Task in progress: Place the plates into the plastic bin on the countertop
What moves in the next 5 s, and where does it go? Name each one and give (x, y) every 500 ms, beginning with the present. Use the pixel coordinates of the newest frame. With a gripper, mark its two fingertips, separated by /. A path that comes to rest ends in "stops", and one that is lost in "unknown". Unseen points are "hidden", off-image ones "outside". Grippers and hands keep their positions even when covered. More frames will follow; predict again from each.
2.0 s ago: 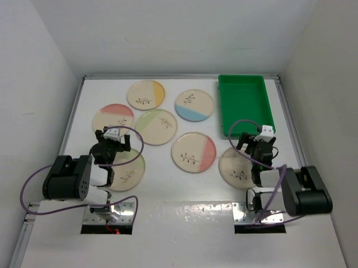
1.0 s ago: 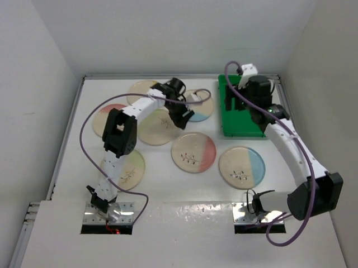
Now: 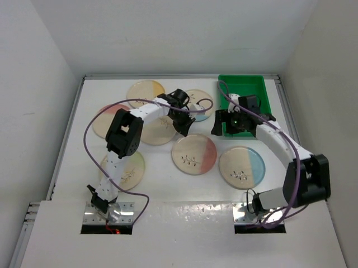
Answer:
cream and pink plate: (194, 154) (190, 149) (183, 148) (194, 120) (248, 83) (246, 96) (242, 99) stops
cream and green plate: (156, 127) (156, 127) (156, 127) (156, 127) (156, 127) (156, 127) (156, 127) (156, 127) (162, 129) (168, 134) (170, 133)
robot's left gripper: (187, 135)/(187, 135) (185, 128)/(185, 128) (180, 129)/(180, 129) (159, 88)/(165, 95) (110, 92)/(120, 96) (110, 101)/(119, 104) (133, 106)/(141, 111) (138, 116)/(145, 118) (148, 119)/(148, 119) (156, 117)/(156, 117) (155, 122)/(155, 122)
robot's right gripper: (212, 132)/(226, 130) (202, 142)/(212, 140) (201, 147)/(201, 147) (207, 117)/(208, 117) (258, 94)/(258, 95) (254, 104)/(255, 105) (248, 99)/(261, 110) (224, 106)/(241, 108) (203, 119)/(218, 118) (185, 133)/(196, 134) (184, 137)/(185, 138)

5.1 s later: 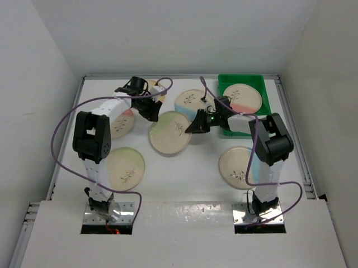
cream and green plate: (170, 132) (233, 89) (246, 96) (244, 96) stops
cream and green plate: (122, 169) (122, 169) (122, 169) (122, 169) (122, 169) (128, 165) (144, 155) (154, 145) (183, 119) (244, 90) (244, 95)
robot's left gripper: (153, 116)/(157, 120) (138, 101)/(146, 107) (136, 113)/(143, 120) (130, 131)/(136, 139) (123, 145)/(127, 155) (125, 150)/(125, 150) (140, 130)/(140, 130) (141, 132)/(141, 132) (132, 94)/(142, 103) (107, 96)/(121, 100) (83, 117)/(97, 116)
robot's right gripper: (187, 131)/(187, 131) (241, 98)/(241, 99) (250, 107)/(250, 109) (249, 103)/(252, 109) (244, 109)/(254, 117) (226, 106)/(240, 109) (169, 141)/(179, 139) (167, 145)/(167, 145) (202, 105)/(203, 106) (252, 104)/(252, 106) (248, 103)/(251, 112)

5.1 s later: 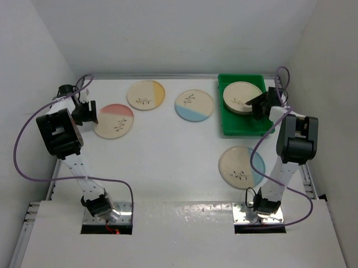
cream and pink plate: (113, 121) (121, 124) (138, 130) (149, 135) (157, 124) (238, 89) (245, 94) stops
cream and yellow plate: (146, 95) (146, 95) (146, 95) (146, 95) (146, 95) (146, 95) (146, 95) (148, 97) (146, 109) (146, 129) (153, 135)
robot's left gripper: (84, 124)/(98, 122) (98, 120)/(98, 120) (128, 118)/(128, 118) (137, 118)/(137, 118) (132, 108)/(139, 114) (120, 94)/(131, 99) (121, 92)/(133, 93) (129, 100)/(136, 100) (128, 108)/(128, 108) (130, 117)/(130, 117) (142, 120)/(142, 120)
robot's right gripper: (247, 104)/(252, 113) (242, 101)/(251, 108) (175, 120)/(187, 116) (163, 130)/(168, 130) (169, 129)/(169, 129) (250, 92)/(250, 93) (249, 104)/(250, 107) (246, 108)/(253, 116) (235, 104)/(246, 109) (203, 103)/(216, 104) (166, 127)/(176, 127)

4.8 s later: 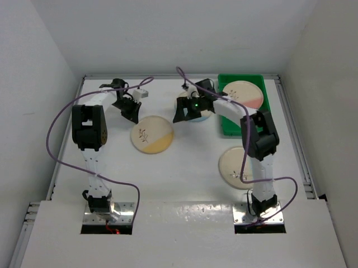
cream and yellow plate: (152, 135) (155, 136) (171, 120) (247, 89) (245, 94) stops
cream and blue plate: (194, 106) (194, 106) (194, 106) (194, 106) (194, 106) (194, 106) (195, 109) (170, 121) (172, 132) (171, 134) (180, 120)
robot's left gripper: (138, 123)/(138, 123) (144, 118)/(144, 118) (139, 107)/(142, 110) (138, 103)/(142, 106) (160, 100)/(168, 104) (176, 102)/(184, 105) (179, 105)/(179, 105) (152, 114)/(154, 116) (159, 120)/(159, 120) (162, 116)/(162, 116) (155, 102)/(159, 107)
robot's right gripper: (175, 121)/(186, 119) (168, 130)/(172, 130) (183, 120)/(184, 121) (256, 100)/(257, 102) (251, 102)/(253, 109) (248, 111)/(255, 118) (249, 106)/(259, 112) (233, 105)/(245, 109) (192, 114)/(204, 112) (185, 128)/(188, 128) (197, 117)/(198, 118)

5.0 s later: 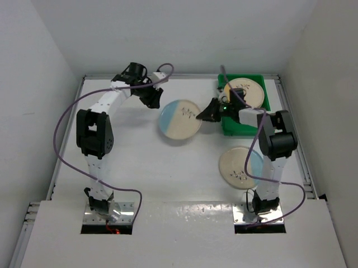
cream and blue plate: (180, 119) (244, 95) stops
cream and blue plate: (242, 167) (242, 167) (242, 167) (242, 167) (240, 168) (198, 179) (195, 178) (195, 178) (191, 175) (182, 167) (179, 160)
robot's left gripper: (155, 102)/(159, 107) (147, 100)/(152, 105) (147, 100)/(152, 104) (151, 103)/(156, 108) (152, 105)/(156, 110) (152, 106)/(157, 112) (177, 147)/(179, 157) (186, 154)/(188, 161) (185, 155)/(185, 155) (179, 147)/(179, 147) (178, 137)/(178, 137)
robot's right gripper: (198, 117)/(198, 118) (258, 98)/(258, 100) (254, 100)/(258, 108) (273, 139)/(274, 140) (266, 164)/(267, 164) (215, 160)/(215, 160) (223, 140)/(228, 141) (232, 145)/(240, 147) (213, 160)/(226, 162) (201, 167)/(202, 167) (196, 157)/(200, 158)

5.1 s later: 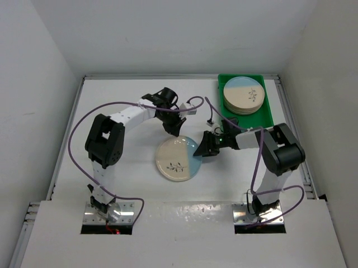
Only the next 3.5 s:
cream and blue plate: (178, 159) (184, 131) (220, 97) (247, 90) (244, 92) stops
robot's left gripper: (179, 136)/(179, 136) (174, 116)/(177, 121) (146, 94)/(152, 99) (145, 98)/(151, 102) (144, 97)/(150, 102) (141, 103)/(147, 108) (111, 145)/(122, 158) (107, 141)/(123, 151)
robot's right gripper: (194, 155)/(197, 156) (195, 144)/(196, 145) (249, 91)/(249, 93) (253, 100)/(253, 103) (251, 103)/(256, 110) (247, 116)/(261, 127) (250, 145)/(266, 157) (246, 156)/(261, 168)

